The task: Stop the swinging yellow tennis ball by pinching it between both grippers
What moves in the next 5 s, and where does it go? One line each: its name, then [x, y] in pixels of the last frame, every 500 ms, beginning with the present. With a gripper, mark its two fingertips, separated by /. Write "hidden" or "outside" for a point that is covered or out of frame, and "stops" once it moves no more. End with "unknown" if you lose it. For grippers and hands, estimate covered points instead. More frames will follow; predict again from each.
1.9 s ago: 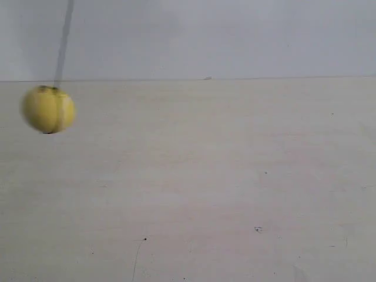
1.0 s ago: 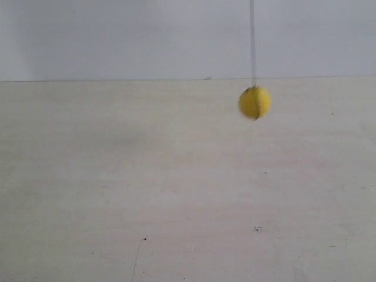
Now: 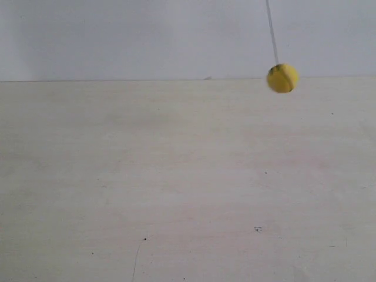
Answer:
yellow tennis ball: [282, 78] [284, 74] [286, 70] [287, 68] [131, 138] [214, 136] [205, 113] [140, 135] [160, 138] [180, 141] [183, 117]
robot's left gripper: outside outside outside [55, 68]/[57, 69] [86, 105]/[88, 107] [109, 122]/[110, 124] [116, 121]/[116, 123] [120, 136]/[120, 137] [122, 138]/[122, 139] [122, 137]/[122, 139] [137, 143]/[137, 144]
robot's right gripper: outside outside outside [330, 93]/[330, 93] [295, 96]/[295, 96] [248, 105]/[248, 105] [239, 108]/[239, 108] [238, 107]/[238, 107] [236, 114]/[236, 114] [234, 121]/[234, 121] [232, 121]/[232, 121]

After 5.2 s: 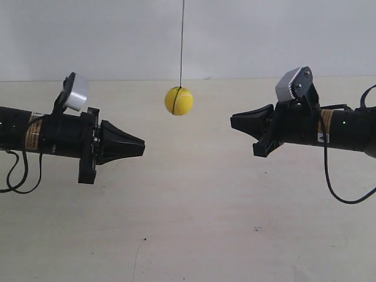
yellow tennis ball: [179, 101] [218, 144] [173, 129] [201, 116] [191, 122] [170, 133] [185, 127] [200, 121] [198, 124] [190, 139] [208, 141]
robot's left gripper: [144, 147]/[144, 149] [141, 144]/[141, 145] [148, 145]/[148, 147] [151, 147]/[151, 148] [152, 146]/[152, 148] [152, 146]/[152, 148] [153, 145]/[153, 147] [153, 142]/[153, 143] [151, 137]/[151, 139] [151, 128]/[151, 129] [171, 141]/[171, 143]
robot's right gripper: [232, 121]/[232, 121] [228, 129]/[228, 129] [208, 142]/[208, 142] [204, 142]/[204, 142] [209, 145]/[209, 145] [207, 144]/[207, 144] [203, 142]/[203, 142] [202, 132]/[202, 132] [204, 122]/[204, 122] [210, 120]/[210, 120] [208, 133]/[208, 133]

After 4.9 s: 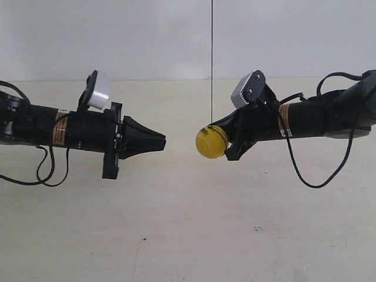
yellow tennis ball: [212, 142] [194, 140] [188, 137] [187, 135] [187, 135] [187, 135] [194, 139] [200, 143] [205, 147] [203, 148] [202, 147]
robot's left gripper: [164, 141]/[164, 143] [174, 148]/[174, 150] [174, 145]/[174, 147] [174, 140]/[175, 142] [174, 140]/[175, 142] [174, 140]/[175, 142] [174, 140]/[174, 141] [174, 141]/[174, 143] [161, 135]/[161, 136] [160, 139]/[161, 140] [161, 141]/[161, 142]
robot's right gripper: [208, 131]/[208, 131] [204, 138]/[204, 138] [201, 136]/[201, 136] [202, 136]/[202, 136] [202, 136]/[202, 136] [202, 136]/[202, 136] [202, 135]/[202, 135] [203, 135]/[203, 135] [212, 127]/[212, 127] [212, 130]/[212, 130] [213, 130]/[213, 130]

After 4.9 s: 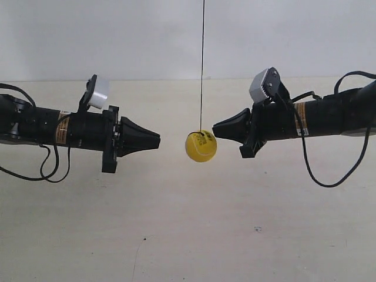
yellow tennis ball: [201, 146] [202, 149] [195, 143] [199, 151] [193, 151] [188, 152] [184, 151] [182, 150] [186, 161] [187, 146] [183, 157]
robot's left gripper: [161, 141]/[161, 142] [159, 125]/[159, 126] [135, 33]/[136, 36] outside stops
robot's right gripper: [213, 131]/[213, 131] [221, 106]/[221, 106] [241, 32]/[241, 32] outside outside outside outside outside outside outside outside

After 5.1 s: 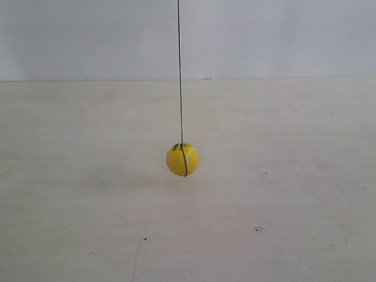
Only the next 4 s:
yellow tennis ball: [183, 159] [190, 148] [177, 143] [181, 156] [182, 149] [179, 146] [184, 159] [182, 144] [177, 147]

